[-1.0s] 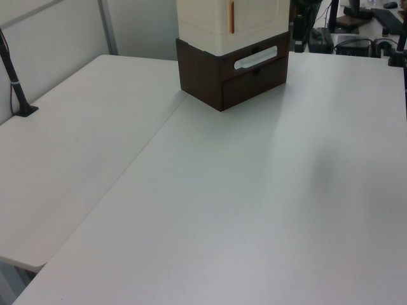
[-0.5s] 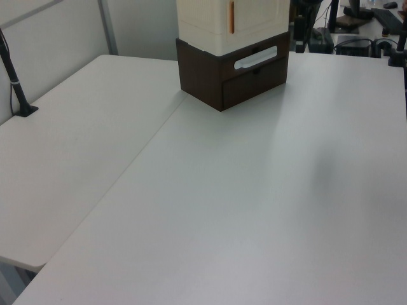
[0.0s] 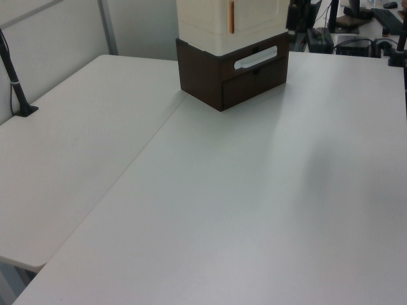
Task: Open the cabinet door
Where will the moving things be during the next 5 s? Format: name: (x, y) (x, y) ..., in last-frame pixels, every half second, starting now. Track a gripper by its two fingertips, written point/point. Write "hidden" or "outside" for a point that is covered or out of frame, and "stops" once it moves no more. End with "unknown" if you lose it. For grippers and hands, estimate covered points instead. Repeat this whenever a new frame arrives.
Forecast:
cream cabinet door with orange handle: (252, 13) (252, 13) (252, 13) (252, 13) (252, 13) (252, 13) (252, 13) (252, 13) (266, 15) (285, 17) (302, 15)
gripper: (301, 29)/(292, 42) (278, 13)/(260, 22) (262, 8)/(240, 14) (251, 7)/(230, 13) (245, 5)/(224, 10) (237, 11)/(224, 14) (233, 13)/(228, 14) (233, 13)/(230, 15) (263, 26)/(256, 29) (289, 17)/(276, 27) (291, 1)/(278, 9)

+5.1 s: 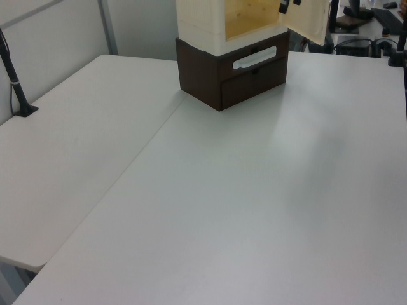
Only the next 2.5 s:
gripper: (298, 5)/(284, 13) (319, 15)/(304, 26) (319, 20)/(304, 32) (298, 35)/(288, 48) (298, 43)/(289, 57) (299, 43)/(290, 57)

